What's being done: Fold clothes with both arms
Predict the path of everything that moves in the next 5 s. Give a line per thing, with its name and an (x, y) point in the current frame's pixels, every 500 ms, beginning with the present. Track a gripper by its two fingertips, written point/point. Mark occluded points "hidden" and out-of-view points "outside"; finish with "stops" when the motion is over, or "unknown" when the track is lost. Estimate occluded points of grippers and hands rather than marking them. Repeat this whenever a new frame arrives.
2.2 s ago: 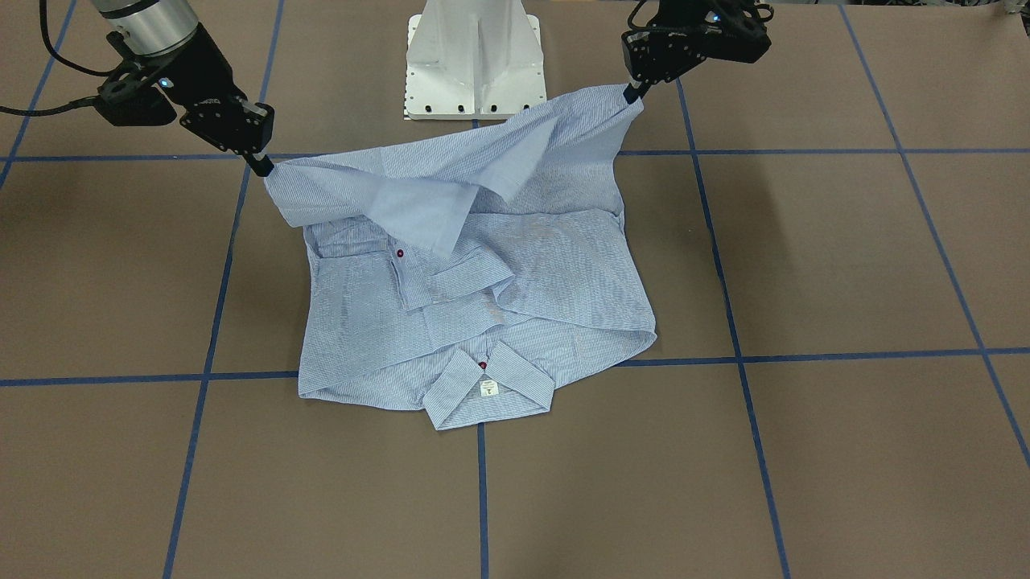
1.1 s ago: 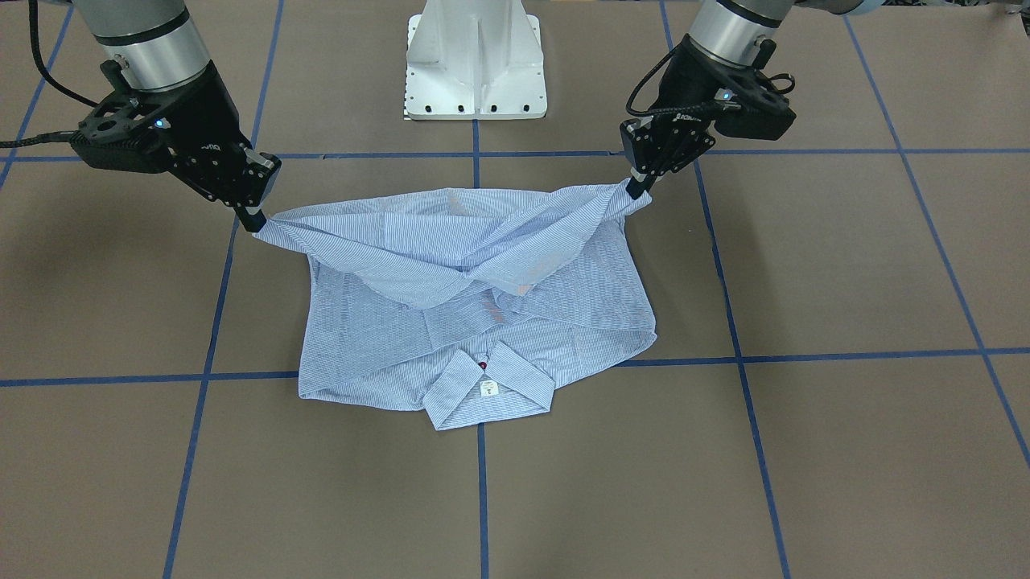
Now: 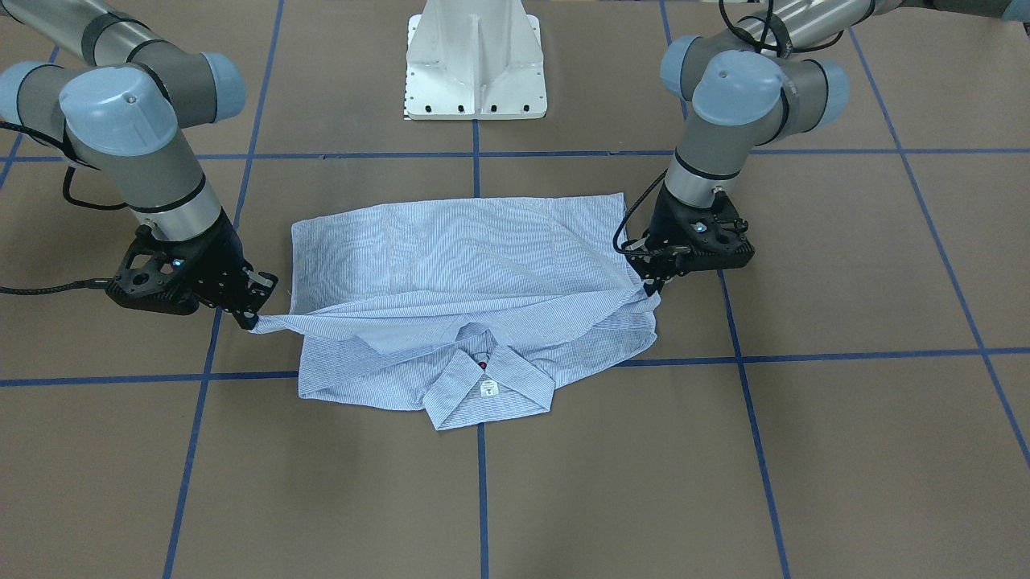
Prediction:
robot's left gripper: (651, 294)/(650, 294) (633, 289)/(633, 289) (635, 291)/(635, 291) (656, 304)/(655, 304) (666, 306)/(653, 305) (691, 254)/(634, 244) (678, 207)/(627, 194) (648, 182)/(604, 173) (622, 187)/(584, 179) (619, 193)/(581, 185) (624, 197)/(586, 190)
robot's right gripper: (251, 325)/(251, 325) (271, 330)/(271, 330) (280, 335)/(280, 335) (279, 346)/(279, 346) (290, 351)/(267, 348) (305, 324)/(243, 319) (297, 316)/(235, 311) stops

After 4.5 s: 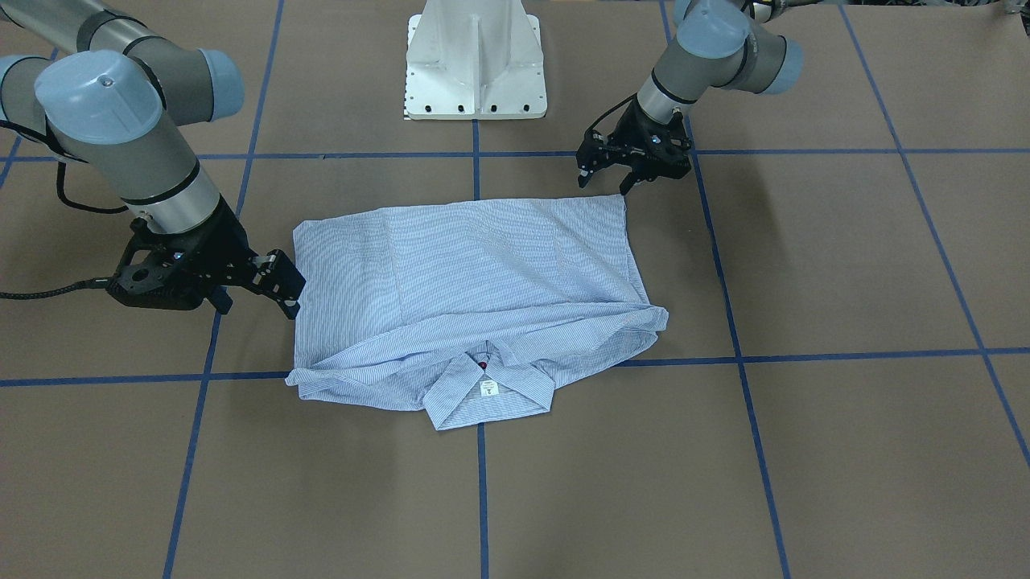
light blue striped shirt: (472, 301) (472, 301) (472, 301) (472, 301) (472, 301) (484, 305) (497, 310) (517, 325) (544, 354) (572, 383) (579, 391)
robot's left gripper: (619, 193)/(581, 185) (624, 197)/(586, 190) (627, 202)/(590, 196) (626, 207)/(596, 203) (625, 209)/(598, 205) (615, 206)/(600, 204) (638, 224)/(638, 224) (712, 307)/(711, 307) (737, 465)/(736, 465) (726, 502)/(720, 501) (765, 422)/(709, 406)
robot's right gripper: (294, 315)/(231, 310) (294, 315)/(231, 310) (294, 315)/(232, 310) (294, 314)/(232, 310) (294, 314)/(232, 310) (294, 314)/(232, 310) (296, 311)/(234, 307) (297, 310)/(234, 307) (294, 310)/(231, 306) (302, 304)/(240, 301) (366, 302)/(307, 296)

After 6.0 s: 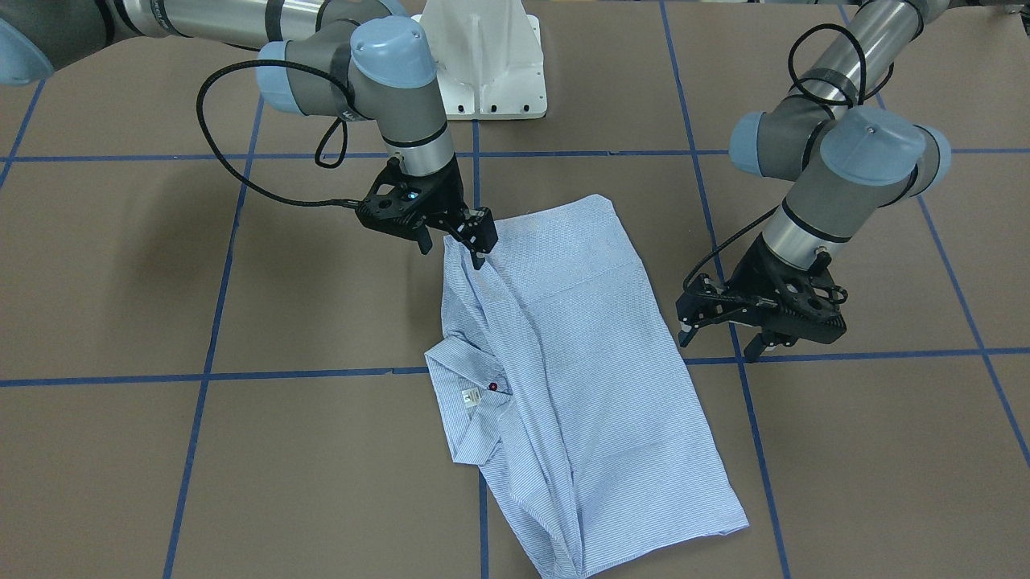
light blue striped shirt: (579, 391) (579, 391) (579, 391) (579, 391) (579, 391) (579, 391) (579, 391) (578, 390) (576, 388) (564, 377) (546, 357)
robot's left gripper: (743, 359)/(682, 344) (745, 354)/(684, 338) (745, 353)/(684, 338) (744, 352)/(684, 337) (744, 352)/(683, 337) (747, 351)/(687, 336) (747, 350)/(687, 335) (748, 348)/(687, 332) (751, 341)/(691, 325) (750, 340)/(691, 324) (735, 325)/(677, 308)
robot's right gripper: (477, 267)/(428, 253) (476, 252)/(431, 238) (474, 244)/(435, 232) (471, 242)/(437, 232) (470, 243)/(438, 234) (466, 242)/(444, 236) (462, 240)/(451, 237) (458, 237)/(457, 237) (448, 234)/(448, 233) (439, 231)/(438, 231) (427, 203)/(426, 203)

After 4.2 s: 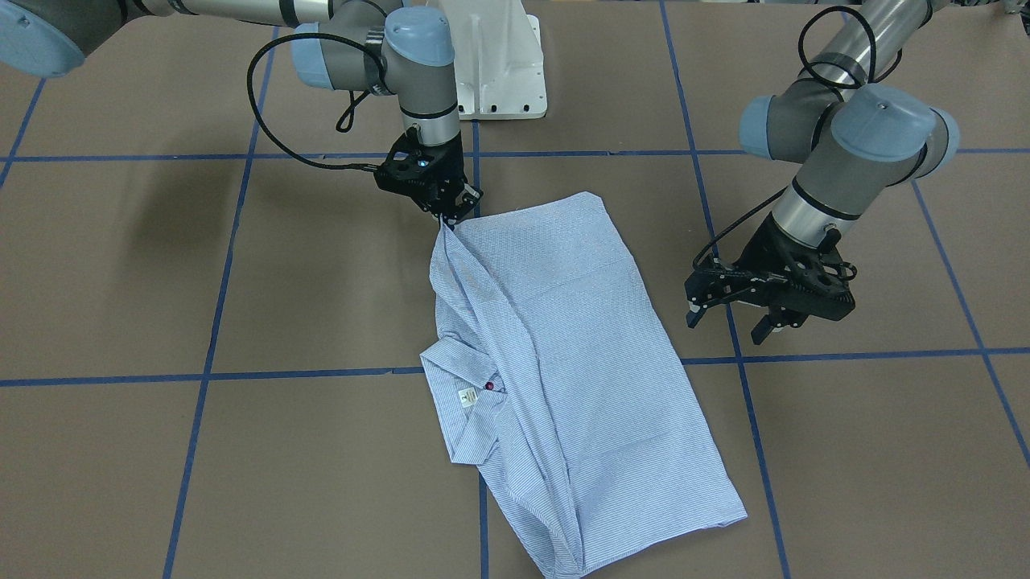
light blue striped shirt: (575, 388) (556, 368) (538, 348) (533, 342) (533, 341) (533, 341) (533, 341) (533, 341) (533, 341) (528, 332) (522, 320)
robot's left gripper: (751, 341)/(691, 325) (748, 339)/(688, 322) (708, 298)/(653, 281) (634, 206)/(587, 192) (621, 164)/(579, 162) (606, 160)/(567, 163) (581, 167)/(547, 170) (578, 169)/(549, 172) (575, 170)/(550, 173) (574, 171)/(552, 174) (563, 172)/(560, 172)
robot's right gripper: (447, 234)/(446, 234) (425, 222)/(425, 222) (430, 186)/(430, 185) (431, 172)/(430, 172) stops

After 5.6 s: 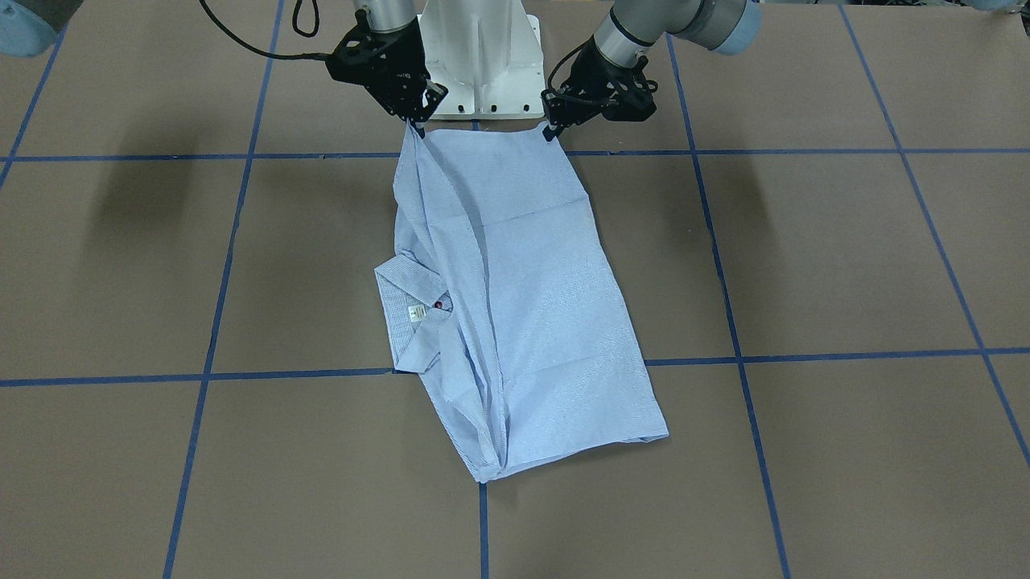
light blue striped shirt: (515, 307) (500, 275) (493, 263) (497, 286) (502, 309) (505, 322) (505, 327) (504, 330) stops
robot's left gripper: (547, 139)/(547, 139) (541, 90)/(540, 90) (538, 115)/(537, 115) (569, 193)/(568, 193) (581, 266)/(580, 266) (586, 327)/(586, 327) (601, 360)/(601, 360) (600, 376)/(599, 376) (612, 384)/(606, 384) (644, 364)/(594, 359) (685, 346)/(623, 332)
robot's right gripper: (418, 140)/(418, 140) (408, 85)/(407, 85) (416, 127)/(415, 127) (413, 185)/(412, 185) (428, 260)/(427, 260) (430, 331)/(429, 331) (430, 369)/(429, 369) (434, 386)/(433, 386) (428, 392)/(426, 392) (458, 388)/(413, 376) (499, 330)/(440, 319)

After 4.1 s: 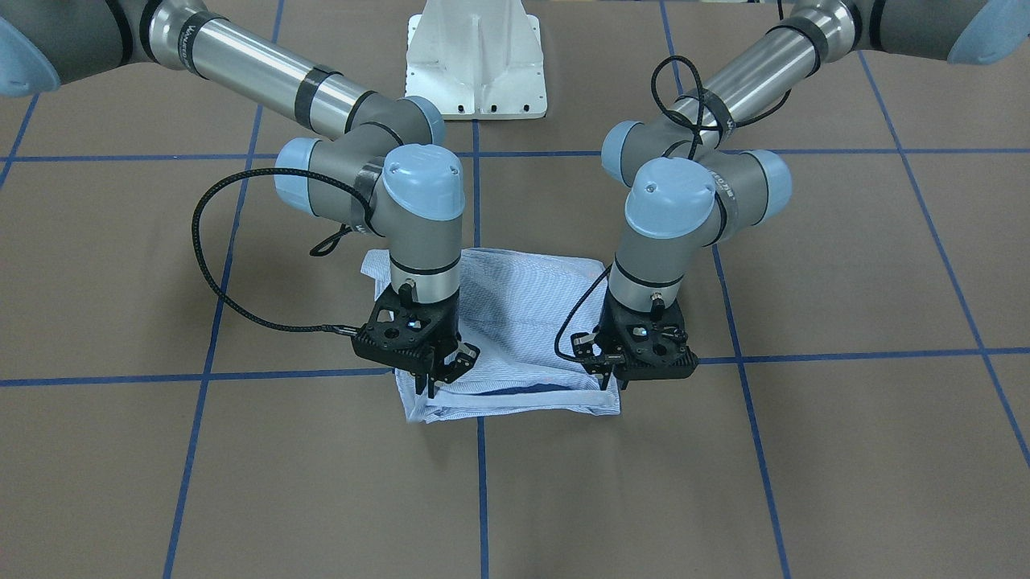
light blue striped shirt: (502, 333) (502, 335) (501, 337) (500, 339) (492, 355) (484, 370) stops
robot's left gripper: (617, 385)/(604, 385) (656, 356)/(597, 348) (688, 345)/(626, 331) (693, 342)/(631, 327) (692, 339)/(630, 324) (691, 334)/(628, 317) (717, 296)/(655, 279) (828, 250)/(759, 232) (1004, 228)/(926, 210) outside/(1004, 197) outside/(1028, 156)
robot's right gripper: (430, 393)/(424, 392) (468, 381)/(413, 368) (501, 324)/(443, 314) (471, 339)/(412, 334) (431, 400)/(369, 400) (425, 420)/(358, 421) (356, 380)/(288, 382) (186, 315)/(110, 322) outside outside outside

